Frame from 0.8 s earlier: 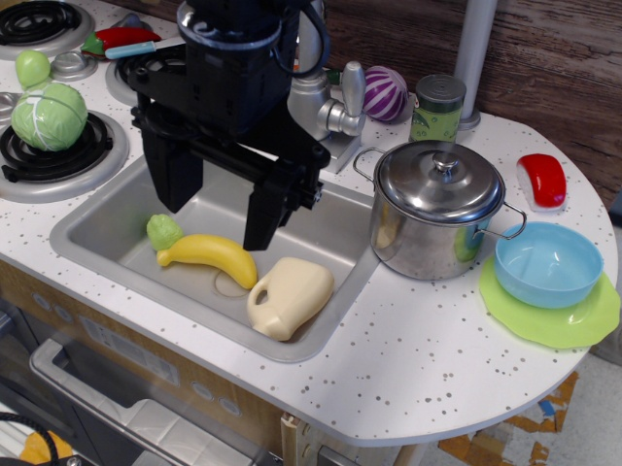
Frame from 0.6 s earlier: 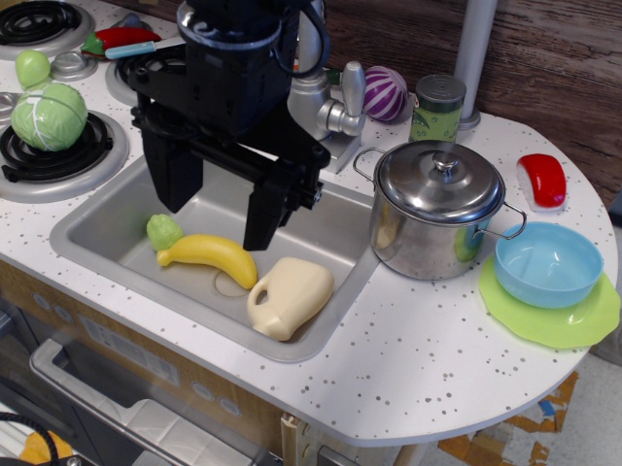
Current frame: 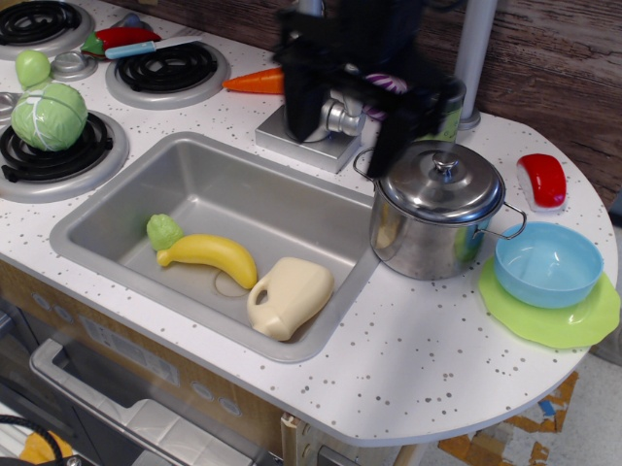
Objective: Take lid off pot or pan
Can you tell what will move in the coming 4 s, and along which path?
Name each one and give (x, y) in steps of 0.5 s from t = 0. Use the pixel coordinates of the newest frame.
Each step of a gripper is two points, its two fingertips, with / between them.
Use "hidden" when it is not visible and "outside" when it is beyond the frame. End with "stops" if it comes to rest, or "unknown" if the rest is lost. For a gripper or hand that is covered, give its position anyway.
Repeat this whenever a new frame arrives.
steel pot lid: (440, 182) (440, 182) (440, 182) (440, 182) (439, 182) (434, 185) (417, 205) (395, 307) (393, 330)
black robot gripper: (302, 139)/(376, 177) (380, 124)/(447, 161) (397, 139)/(460, 173) (414, 155)/(474, 186) (422, 162)/(463, 183) (423, 169)/(447, 183) (405, 191)/(431, 206) (381, 293)/(410, 307) (374, 314)/(413, 329)

